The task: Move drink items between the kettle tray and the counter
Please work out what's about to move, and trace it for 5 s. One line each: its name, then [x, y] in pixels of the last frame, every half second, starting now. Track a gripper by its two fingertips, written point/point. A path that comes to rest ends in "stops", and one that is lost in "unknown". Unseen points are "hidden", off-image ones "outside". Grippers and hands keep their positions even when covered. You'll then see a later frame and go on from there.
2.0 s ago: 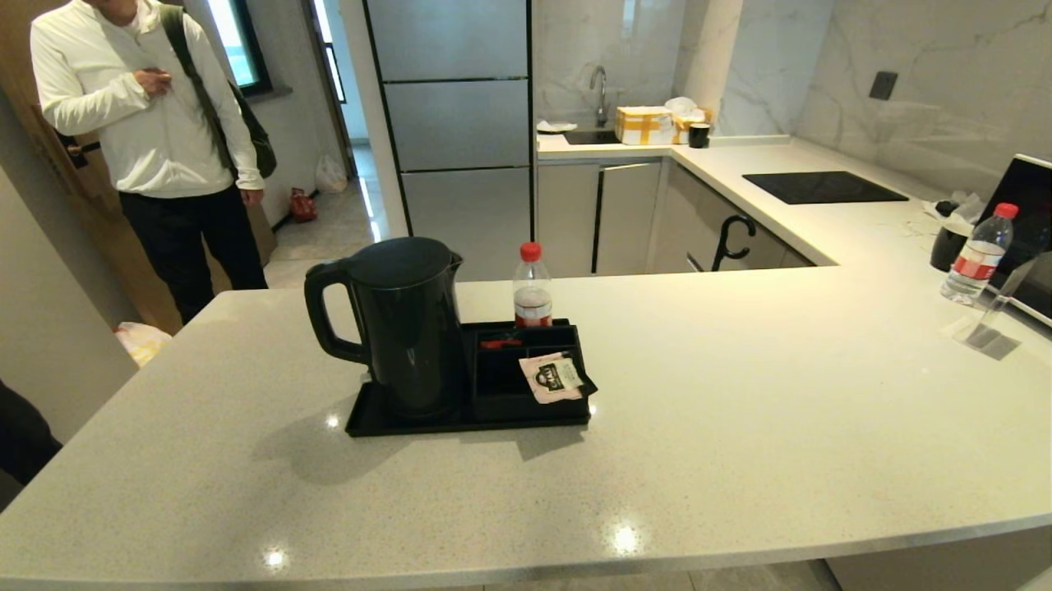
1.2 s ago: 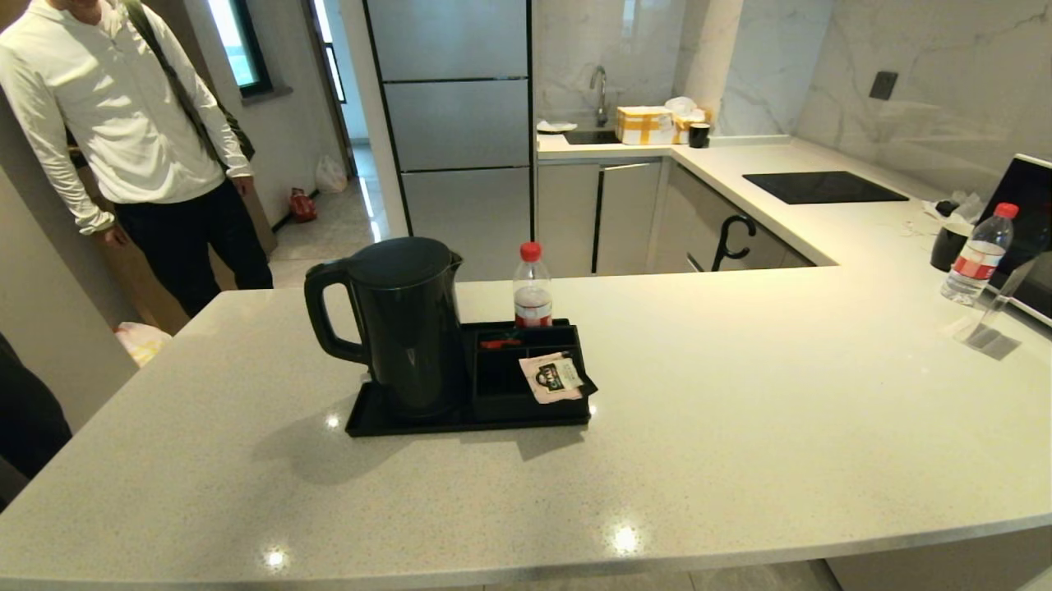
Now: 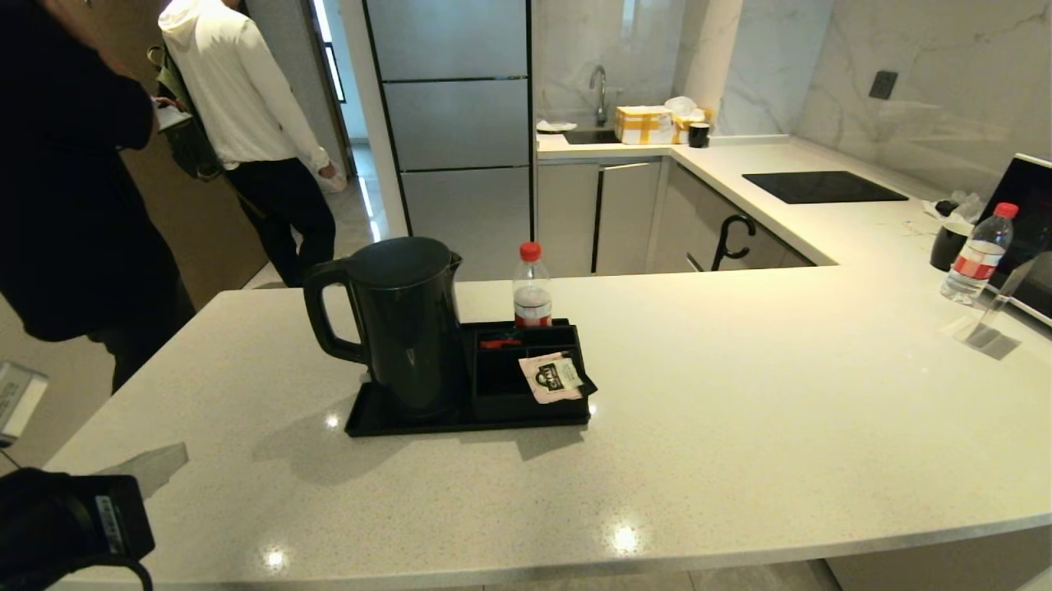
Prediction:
robot's left gripper: [175, 453]/[180, 452] [220, 460]/[224, 460] [233, 388]/[237, 387] [277, 363]/[288, 363] [282, 349]/[334, 347] [270, 328]/[339, 324] [267, 308]/[340, 305] [265, 305]/[340, 303] [272, 304]/[346, 301] [275, 300]/[340, 298] [298, 297]/[318, 296]

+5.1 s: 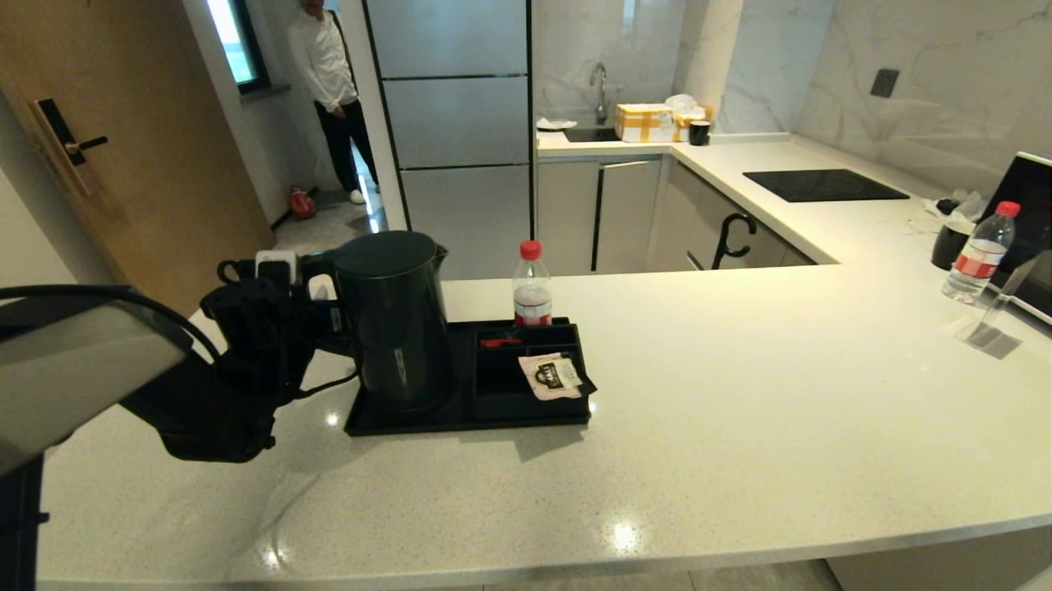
black electric kettle: [388, 318] [392, 315] [383, 301] [364, 286] [304, 309] [243, 333] [193, 354] [209, 365] [210, 364] stops
robot's left gripper: [300, 295]/[317, 294] [306, 284]/[322, 283] [309, 276]/[326, 274] [268, 261]/[286, 258] [172, 267]/[193, 263] [87, 305]/[111, 300] [92, 330]/[116, 326] [112, 360]/[133, 357] [115, 371]/[136, 368] [116, 366]/[138, 363] [108, 376]/[147, 370]

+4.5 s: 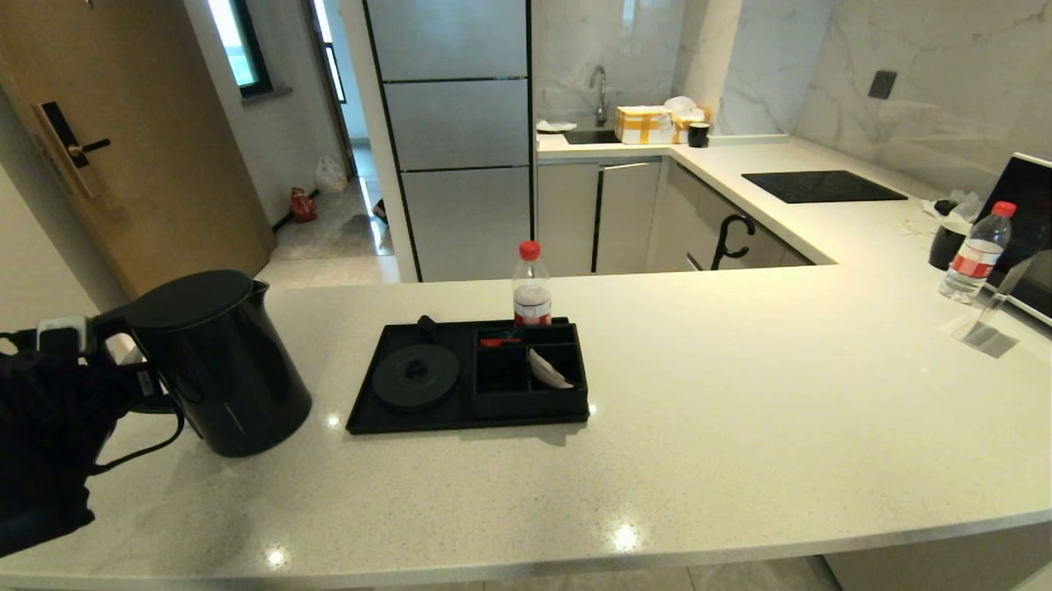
robot's left gripper: [115, 366]/[137, 363] [106, 375]/[148, 369] [88, 373]/[162, 362] [81, 372]/[167, 361] [80, 382]/[171, 369] [82, 394]/[175, 381] [81, 407]/[179, 394] [42, 396]/[144, 385] outside outside outside

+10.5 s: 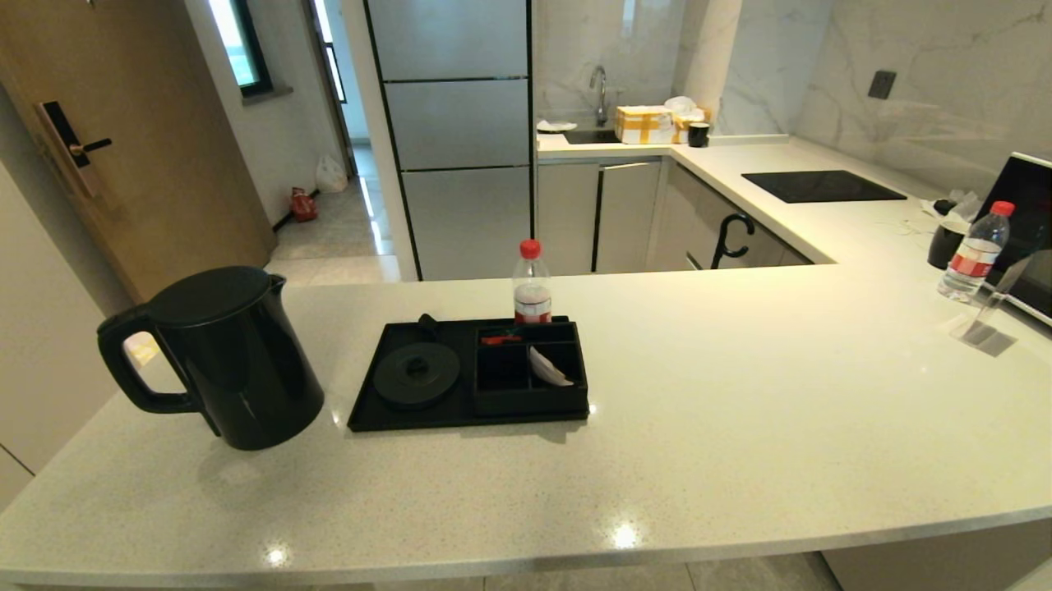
robot's right gripper: outside outside [852, 418]/[854, 419] [712, 395]/[714, 396] [675, 382]/[676, 382] [640, 356]/[642, 357] [603, 353]/[604, 353] [581, 385]/[583, 386] [558, 382]/[588, 385] [549, 380]/[597, 368] [533, 389]/[585, 366]

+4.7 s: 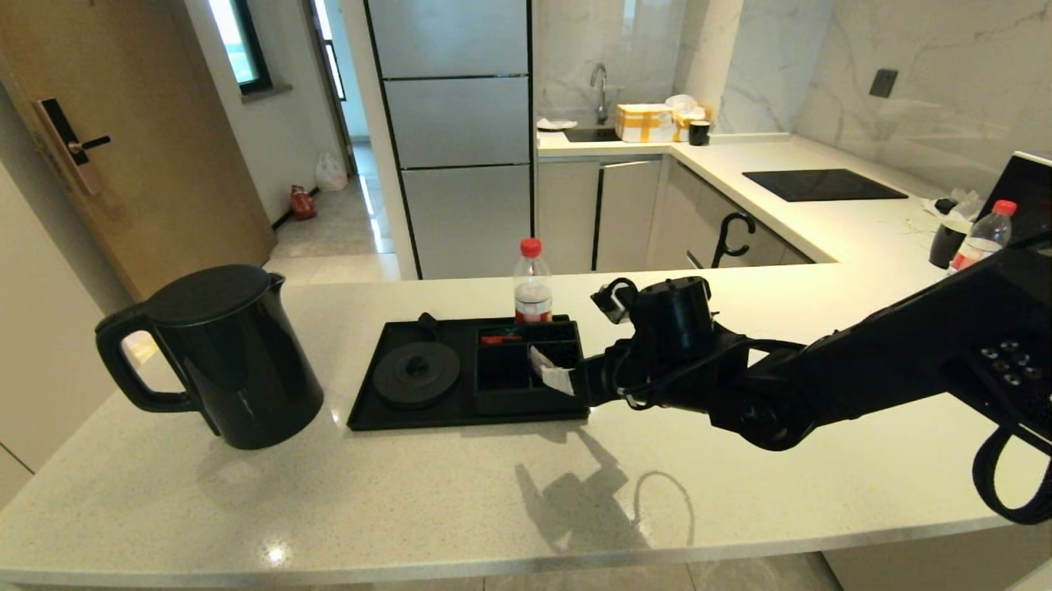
pink tea packet: [549, 369] [549, 369] [549, 369] [548, 367] [548, 364] [548, 357] [556, 329] [584, 293] [613, 286] hidden [692, 389]
robot's right gripper: [543, 379]/[593, 362] [529, 393]/[582, 368] [519, 381]/[576, 357] [516, 386]/[572, 361] [526, 381]/[559, 368] [542, 370]/[543, 370] [549, 341]/[550, 340] [581, 289]/[583, 288] [622, 284]/[624, 284] [671, 319]/[673, 319] [683, 365]/[687, 365]

